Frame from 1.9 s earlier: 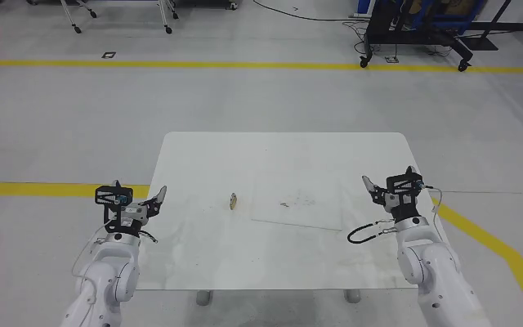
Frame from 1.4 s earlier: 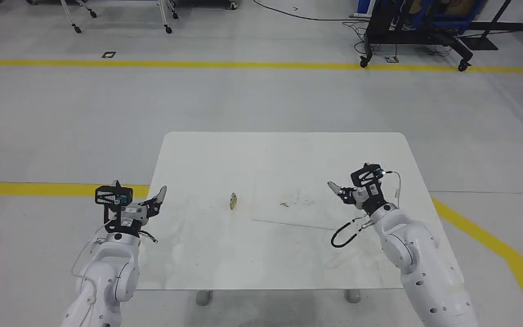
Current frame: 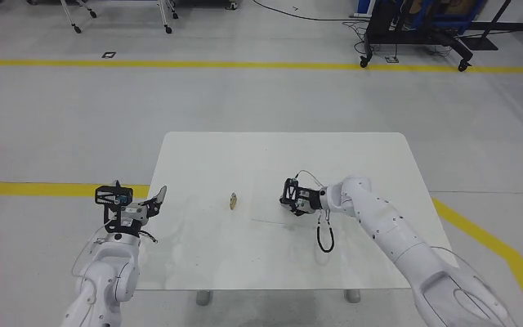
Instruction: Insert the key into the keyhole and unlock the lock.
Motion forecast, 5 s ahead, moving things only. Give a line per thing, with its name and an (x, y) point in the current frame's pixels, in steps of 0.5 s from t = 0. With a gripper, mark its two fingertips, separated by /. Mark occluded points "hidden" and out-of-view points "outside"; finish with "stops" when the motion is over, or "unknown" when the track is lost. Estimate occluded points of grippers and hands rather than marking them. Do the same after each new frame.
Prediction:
small metal key: (284, 204) (287, 201) (289, 197) (292, 194) (282, 196) (275, 196) (270, 194) (269, 188) (267, 186) stops
robot's left gripper: (117, 182)/(170, 188) (117, 182)/(170, 188) (117, 182)/(170, 188) (117, 182)/(170, 188) (150, 176)/(191, 185) (180, 172)/(211, 182) (232, 180)/(238, 201) (259, 179)/(261, 190) (264, 183)/(265, 190) (267, 187)/(268, 190) (264, 185)/(264, 185)
robot's right gripper: (280, 206)/(281, 202) (279, 204)/(279, 204) (281, 203)/(281, 203) (295, 189)/(295, 188) (287, 191)/(287, 191) (279, 189)/(279, 189) (273, 186)/(273, 185) (273, 179)/(273, 179) stops

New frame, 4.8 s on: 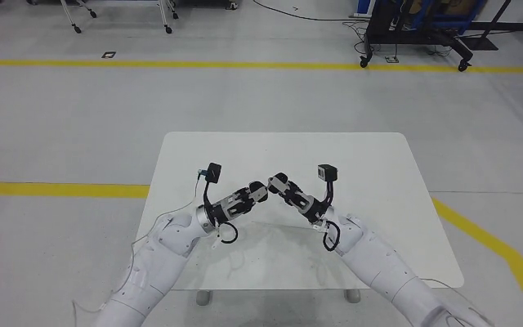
small metal key: (268, 186) (262, 179) (256, 185) (259, 194) (261, 202) (270, 201) (286, 190) (297, 185) stops
robot's left gripper: (268, 189)/(268, 189) (257, 180)/(257, 180) (250, 185)/(250, 186) (258, 203)/(258, 203) (257, 203)/(257, 203) (253, 194)/(257, 203) (209, 181)/(233, 203) (221, 194)/(243, 211) (226, 192)/(241, 202) (233, 196)/(233, 196) (234, 190)/(234, 190)
robot's right gripper: (271, 178)/(271, 178) (269, 183)/(267, 179) (275, 191)/(270, 180) (271, 212)/(269, 198) (264, 205)/(264, 204) (265, 205)/(265, 205) (302, 186)/(302, 186) stops

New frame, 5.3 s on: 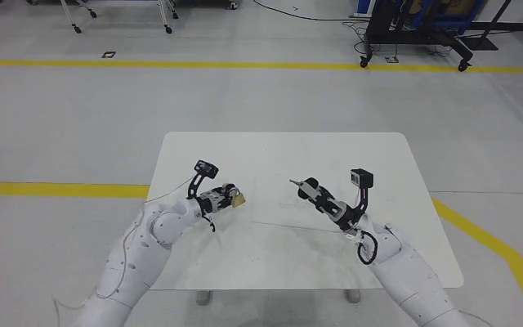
small metal key: (296, 182) (296, 172) (292, 177) (287, 187) (282, 198) (279, 207) (280, 209) (282, 210) (283, 212) stops
brass padlock: (237, 198) (248, 190) (255, 187) (259, 189) (263, 191) (266, 194) (270, 197) (273, 200) (275, 202) stops
robot's left gripper: (238, 190)/(238, 190) (249, 184)/(250, 184) (258, 182)/(258, 182) (268, 186)/(268, 185) (270, 191)/(270, 191) (270, 191)/(270, 191) (270, 191)/(270, 191) (275, 191)/(275, 191) (278, 200)/(279, 199) stops
robot's right gripper: (300, 183)/(300, 183) (300, 174)/(300, 174) (295, 178)/(295, 178) (305, 181)/(305, 181) (284, 189)/(284, 189) (282, 207)/(282, 206) (284, 203)/(284, 202) (284, 216)/(285, 215) stops

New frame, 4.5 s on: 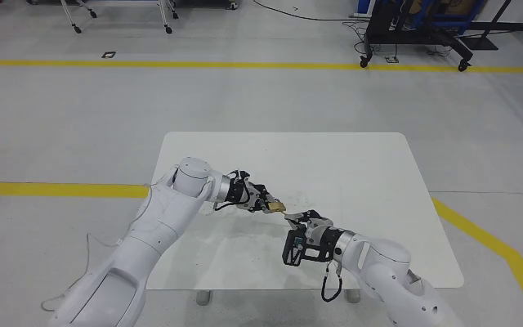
small metal key: (285, 214) (284, 215) (284, 215) (284, 215) (285, 214) (284, 213) (284, 212) (285, 204) (288, 197) (286, 181) (283, 188)
brass padlock: (275, 205) (276, 206) (276, 207) (277, 206) (279, 206) (280, 207) (281, 206) (282, 198) (283, 190) (279, 175) (279, 178)
robot's left gripper: (280, 203)/(280, 203) (280, 203)/(280, 203) (280, 204)/(280, 204) (281, 204)/(281, 204) (281, 204)/(281, 203) (282, 205)/(283, 204) (283, 206)/(283, 205) (283, 198)/(283, 198) (285, 188)/(285, 188) (281, 171)/(281, 170) (283, 173)/(283, 172)
robot's right gripper: (287, 215)/(287, 214) (287, 216)/(287, 216) (286, 215)/(286, 214) (286, 215)/(286, 215) (288, 214)/(288, 213) (288, 212)/(288, 212) (288, 210)/(288, 210) (283, 230)/(294, 192) (270, 246)/(288, 194) (281, 216)/(281, 214) (284, 201)/(284, 200)

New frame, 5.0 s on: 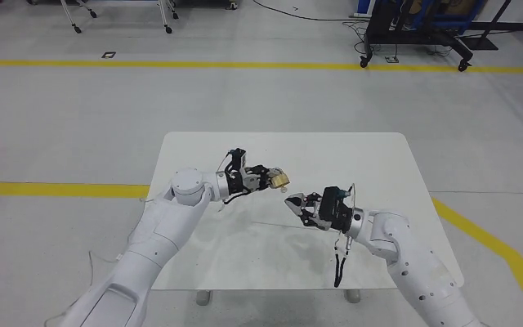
robot's right gripper: (284, 201)/(284, 200) (283, 196)/(283, 195) (280, 216)/(288, 185) (287, 206)/(315, 166) (290, 187)/(295, 180) (288, 187)/(293, 179) (287, 184)/(289, 182) (290, 180)/(291, 179) (282, 193)/(297, 173) (287, 185)/(289, 182) (287, 185)/(287, 184)

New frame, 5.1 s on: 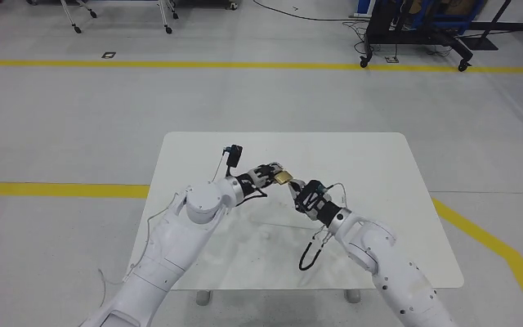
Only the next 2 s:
small metal key: (289, 183) (290, 183) (279, 197) (282, 201) (286, 205)
brass padlock: (282, 175) (282, 174) (274, 187) (277, 192) (280, 197)
robot's left gripper: (283, 166)/(283, 166) (281, 164)/(281, 164) (275, 175)/(275, 175) (281, 191)/(282, 191) (265, 194)/(291, 180)
robot's right gripper: (288, 183)/(288, 183) (287, 186)/(295, 178) (300, 197)/(329, 161) (311, 195)/(340, 159) (311, 195)/(340, 159)

